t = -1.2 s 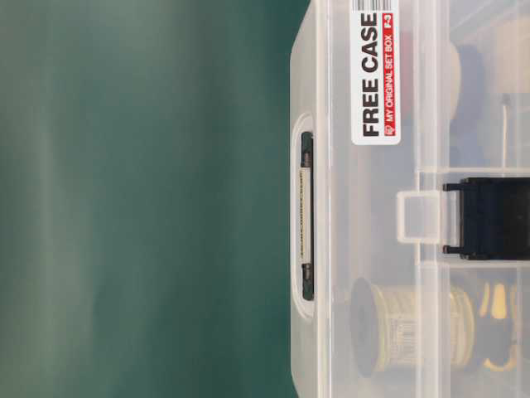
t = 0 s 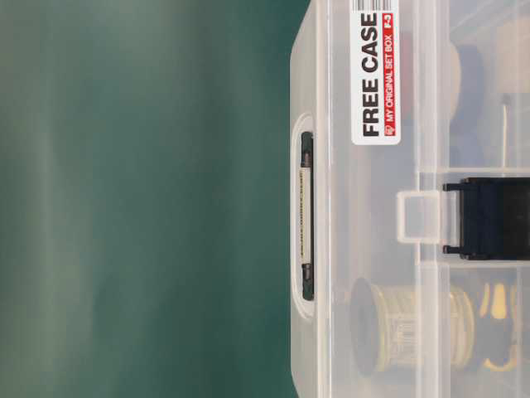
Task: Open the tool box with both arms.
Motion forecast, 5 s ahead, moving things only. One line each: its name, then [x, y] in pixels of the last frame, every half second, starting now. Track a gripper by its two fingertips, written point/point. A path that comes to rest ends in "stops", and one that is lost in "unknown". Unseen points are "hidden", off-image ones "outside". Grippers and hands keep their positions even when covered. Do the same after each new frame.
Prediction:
translucent plastic toolbox lid: [358, 207] [358, 207] [358, 206] [330, 206] [295, 206] [276, 207] [261, 208] [257, 211] [263, 212] [276, 213] [288, 213]
right gripper: outside outside [310, 3]/[305, 1] outside outside outside [215, 15]/[209, 16] [224, 40]/[218, 41] [224, 45]/[218, 47] [221, 34]/[214, 37] [218, 24]/[211, 27]

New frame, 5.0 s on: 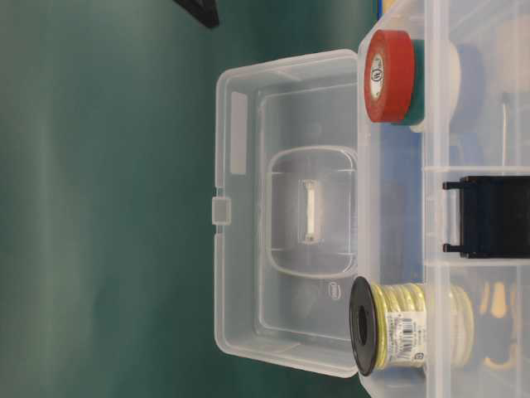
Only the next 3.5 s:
right gripper: [218, 24]/[211, 27] [221, 12]/[212, 16] [230, 17]/[220, 22] [234, 11]/[225, 17] outside outside outside outside

